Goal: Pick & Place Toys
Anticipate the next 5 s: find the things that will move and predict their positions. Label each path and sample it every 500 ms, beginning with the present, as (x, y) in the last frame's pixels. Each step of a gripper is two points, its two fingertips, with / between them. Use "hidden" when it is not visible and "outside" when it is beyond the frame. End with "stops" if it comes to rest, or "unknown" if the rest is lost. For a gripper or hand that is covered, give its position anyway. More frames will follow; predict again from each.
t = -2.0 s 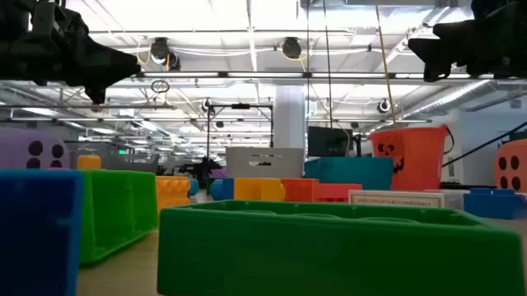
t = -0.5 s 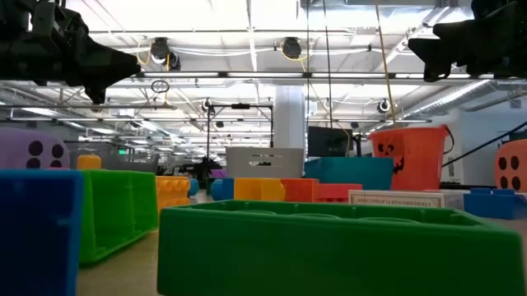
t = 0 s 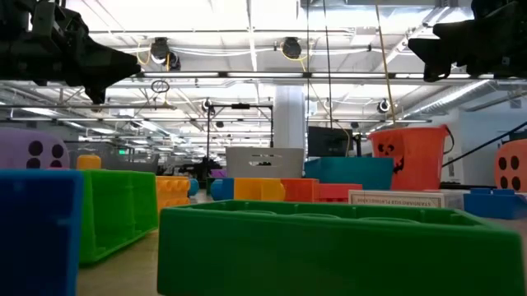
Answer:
robot's left gripper: (143, 68)/(140, 60) (143, 68)/(140, 60) (143, 68)/(140, 60) (140, 39)/(135, 25) outside outside (178, 43)/(180, 26) (152, 87)/(144, 78) (158, 121)/(136, 123) (157, 155)/(135, 156) (161, 168)/(137, 168)
robot's right gripper: (432, 42)/(409, 55) outside outside outside outside outside outside outside outside/(288, 7) (295, 13)/(299, 31) (299, 43)/(304, 61)

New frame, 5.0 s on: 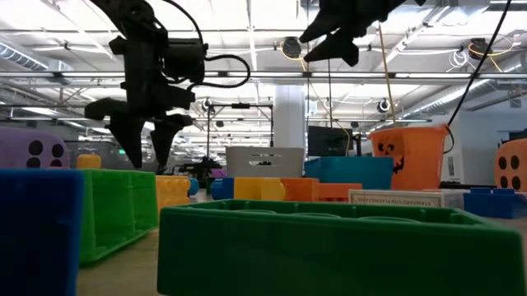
small green toy block: hidden hidden hidden hidden hidden (154, 183) (154, 183) (156, 184) (148, 185) (160, 159) (211, 79)
robot's left gripper: (161, 168)/(137, 168) (156, 184)/(131, 183) (152, 190)/(128, 189) (148, 189)/(135, 189) (146, 187)/(135, 186) (150, 172)/(146, 172) (151, 173)/(148, 173) (152, 173)/(151, 173) (145, 173)/(145, 173) (158, 144)/(158, 144) (206, 73)/(206, 73)
robot's right gripper: (299, 43)/(304, 61) (300, 48)/(305, 65) (300, 48)/(305, 65) (300, 48)/(305, 65) (300, 48)/(305, 65) (300, 48)/(305, 65) (300, 48)/(305, 65) (300, 48)/(305, 65) (300, 48)/(305, 65) (296, 48)/(302, 64) (289, 36)/(294, 53)

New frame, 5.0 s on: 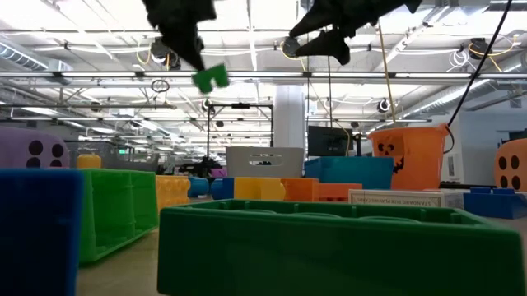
small green toy block: (211, 79) (228, 35) (244, 24) (252, 23) (259, 23) (265, 24) (265, 23) (272, 26) (288, 26) (293, 38) (284, 89)
robot's left gripper: (206, 73)/(206, 73) (222, 36)/(222, 36) (238, 30)/(238, 30) (247, 31)/(247, 31) (254, 28)/(254, 28) (256, 26)/(256, 26) (258, 26)/(258, 24) (258, 17)/(259, 7) outside (215, 5)/outside (231, 2)/outside
robot's right gripper: (289, 36)/(294, 53) (273, 9)/(276, 27) (268, 1)/(269, 20) (265, 2)/(266, 21) (265, 8)/(267, 27) (265, 8)/(266, 24) (265, 11)/(266, 22) (269, 12)/(270, 24) (295, 13)/(297, 24) (283, 17)/(286, 27) (265, 83)/(269, 91)

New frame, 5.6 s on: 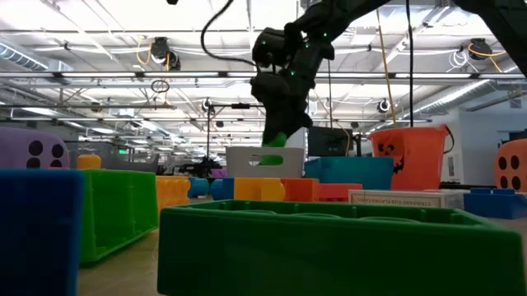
small green toy block: (273, 150) (277, 154) (278, 154) (278, 154) (278, 155) (276, 160) (277, 162) stops
robot's left gripper: outside outside outside outside outside outside outside outside outside outside (113, 28)/(109, 12)
robot's right gripper: (267, 143)/(273, 147) (275, 148)/(281, 152) (274, 148)/(280, 151) (274, 148)/(279, 151) (274, 149)/(278, 151) (275, 150)/(279, 152) (277, 160)/(279, 161) (273, 151)/(277, 154) (245, 54)/(252, 65) (257, 1)/(263, 18) (294, 6)/(298, 24)

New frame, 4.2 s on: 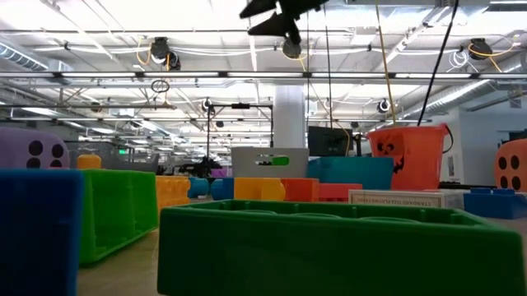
small yellow toy block: (89, 178) (89, 178) (89, 178) (89, 178) (89, 178) (89, 178) (89, 178) (89, 178) (89, 178) (90, 178) (106, 161)
robot's left gripper: outside outside (101, 54)/(99, 37) (117, 37)/(119, 18) (116, 107)/(123, 97) (96, 144)/(105, 141) (95, 145)/(102, 143) (93, 145)/(102, 142) (82, 165)/(94, 166) (78, 179)/(89, 182) (90, 180)/(98, 181)
robot's right gripper: (241, 16)/(249, 32) (277, 5)/(283, 23) (296, 8)/(299, 27) (354, 6)/(349, 33) (354, 17)/(348, 46) (353, 22)/(348, 51) stops

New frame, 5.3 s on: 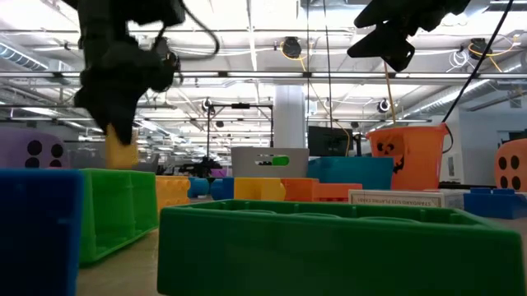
small yellow toy block: (121, 145) (207, 24) hidden hidden hidden hidden (275, 0) (266, 38) (256, 107) (276, 153) (285, 165)
robot's left gripper: (117, 148)/(126, 144) (210, 33)/(216, 14) outside outside outside outside outside outside outside outside outside
robot's right gripper: (353, 24)/(348, 52) outside outside outside outside outside outside (272, 31)/(272, 31) (260, 99)/(260, 99) (286, 147)/(286, 147) (292, 150)/(292, 150)

